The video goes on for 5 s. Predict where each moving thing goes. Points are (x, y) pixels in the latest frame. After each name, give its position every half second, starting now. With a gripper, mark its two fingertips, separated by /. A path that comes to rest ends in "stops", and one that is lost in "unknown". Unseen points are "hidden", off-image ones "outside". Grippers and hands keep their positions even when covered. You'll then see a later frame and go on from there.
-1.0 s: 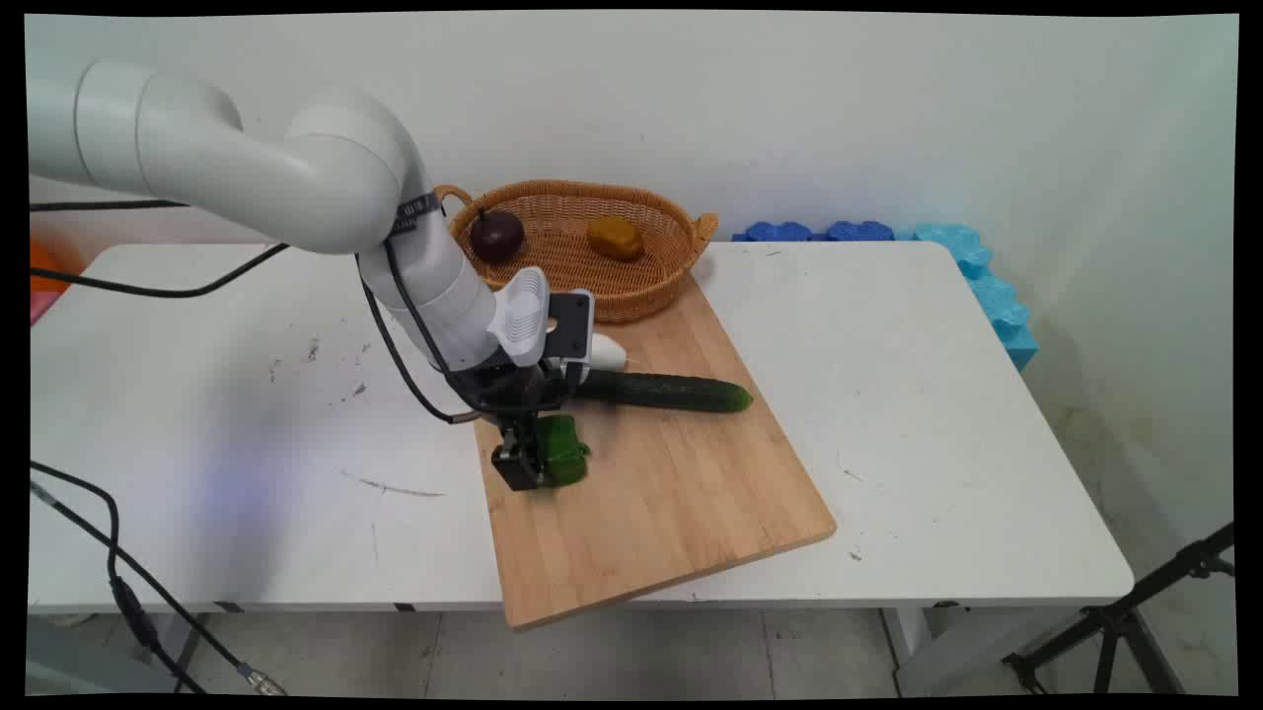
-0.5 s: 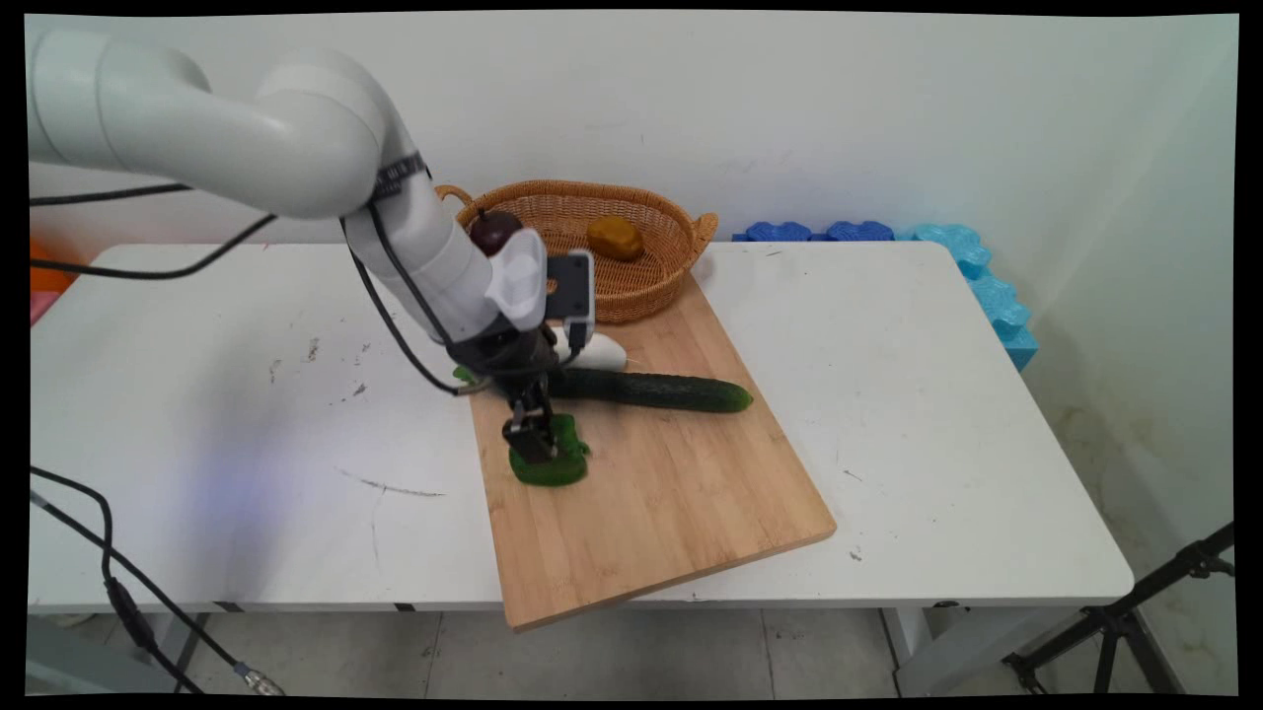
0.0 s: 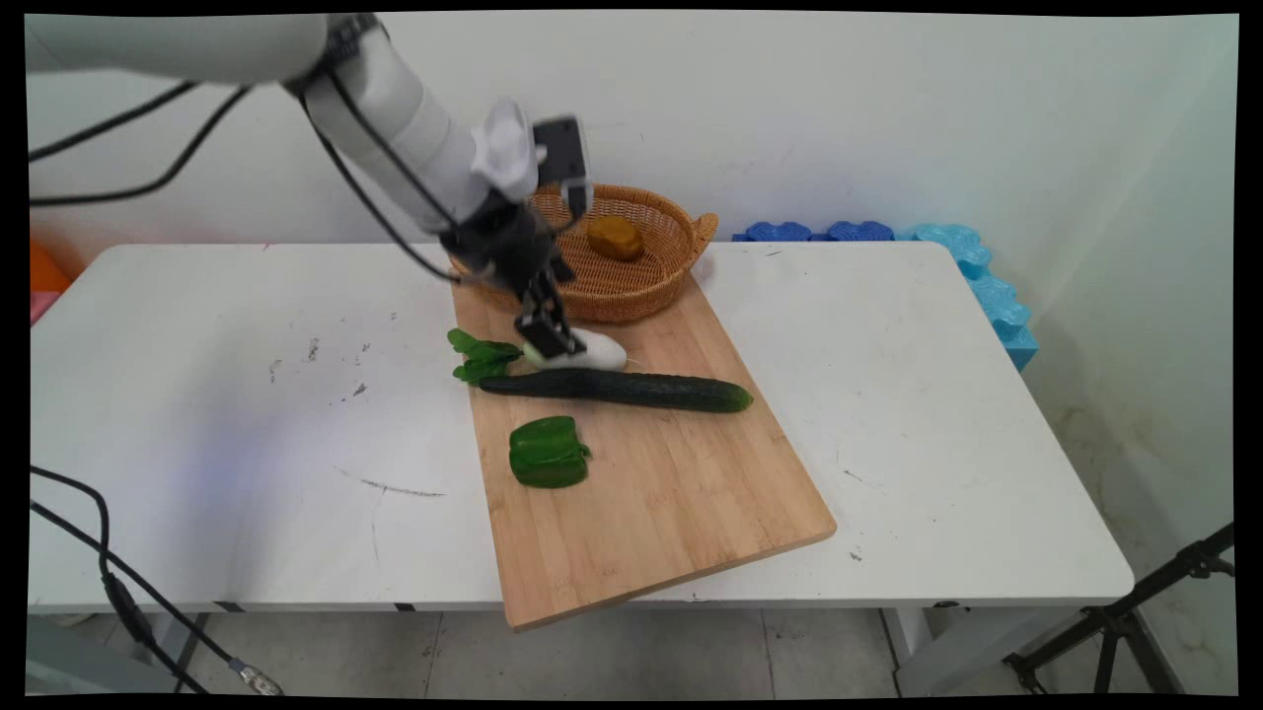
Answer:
brown potato: (614, 239) (614, 239) (614, 239) (614, 239) (614, 238) (615, 238) (615, 237) (619, 235) (629, 231) (638, 226) (660, 277)
black robot gripper: (558, 355)/(572, 339) (563, 260)/(577, 249) (570, 215)/(583, 207) (583, 222)/(593, 210) (593, 240)/(599, 222) (596, 245)/(603, 225) (600, 249)/(607, 229) (605, 252)/(613, 230) (616, 249)/(625, 226) (626, 247)/(636, 222) (645, 301)/(655, 271)

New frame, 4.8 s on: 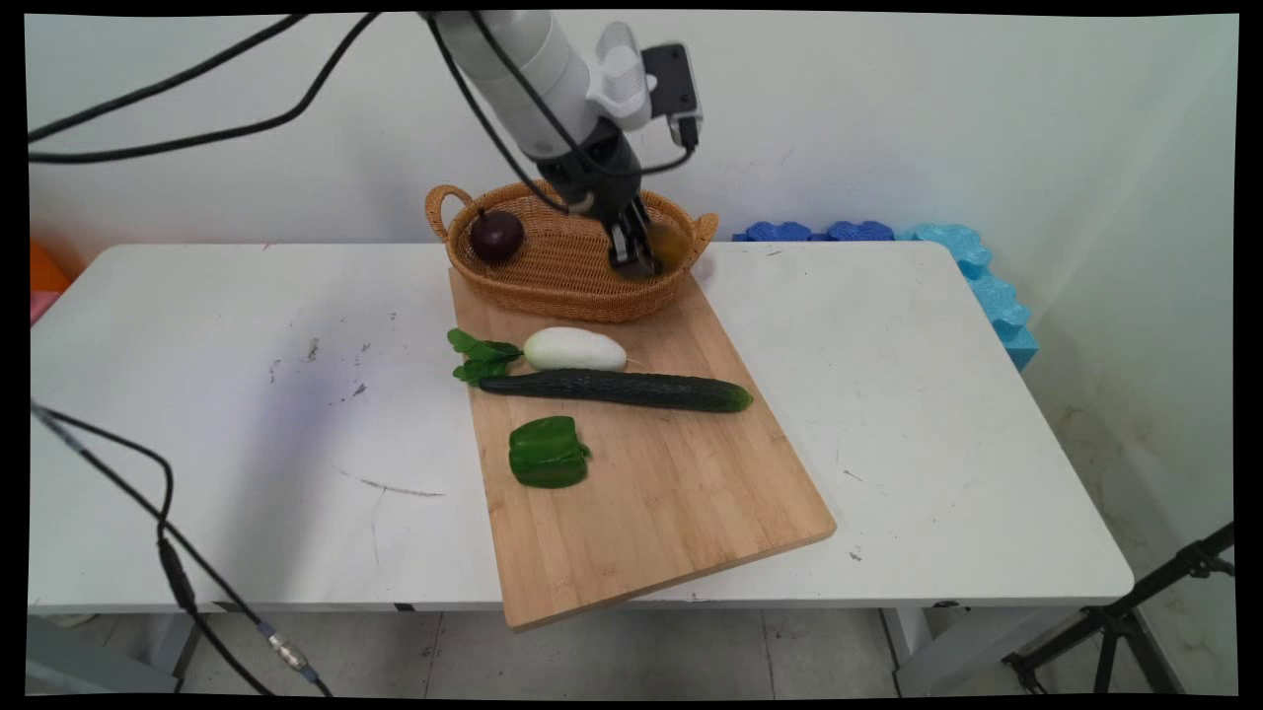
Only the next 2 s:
brown potato: (651, 247) (673, 323) (692, 396) (692, 436) (694, 449)
black robot gripper: (637, 270)/(647, 241) (658, 347)/(666, 316) (675, 421)/(683, 387) (682, 460)/(684, 421) (687, 473)/(687, 434)

